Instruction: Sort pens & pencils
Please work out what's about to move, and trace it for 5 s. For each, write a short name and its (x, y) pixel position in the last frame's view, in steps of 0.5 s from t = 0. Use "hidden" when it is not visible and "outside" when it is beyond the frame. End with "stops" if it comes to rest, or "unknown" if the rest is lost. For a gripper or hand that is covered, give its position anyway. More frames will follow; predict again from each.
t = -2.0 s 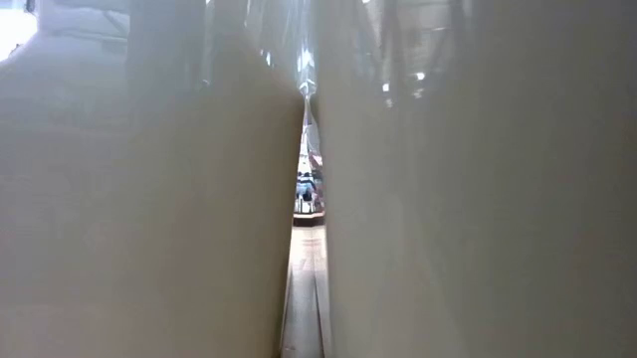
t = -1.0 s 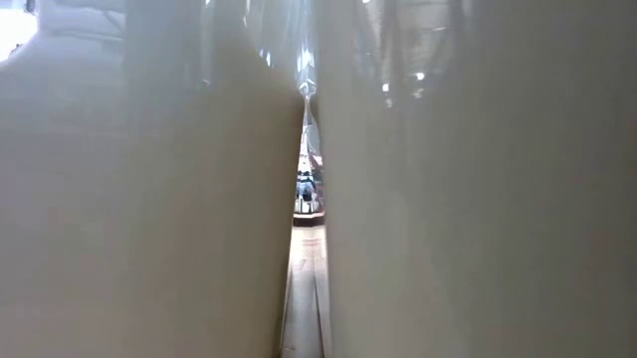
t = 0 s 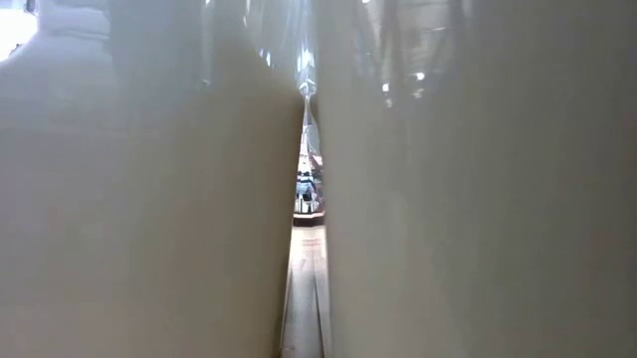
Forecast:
white glossy container: (476, 178) (476, 178) (476, 178) (476, 178) (476, 178) (476, 178) (476, 178) (506, 137) (494, 189) stops

